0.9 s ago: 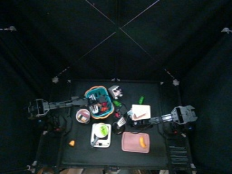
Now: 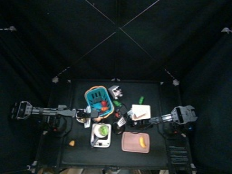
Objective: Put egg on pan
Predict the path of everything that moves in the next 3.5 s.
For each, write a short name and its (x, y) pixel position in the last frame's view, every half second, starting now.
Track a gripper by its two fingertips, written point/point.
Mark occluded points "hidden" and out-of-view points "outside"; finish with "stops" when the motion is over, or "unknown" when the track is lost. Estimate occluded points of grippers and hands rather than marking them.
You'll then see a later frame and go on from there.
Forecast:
brown egg: (97, 118) (98, 125) (98, 129) stops
left gripper: (98, 121)/(98, 116) (98, 128)/(99, 123) (98, 132)/(99, 127) (98, 132)/(99, 128) stops

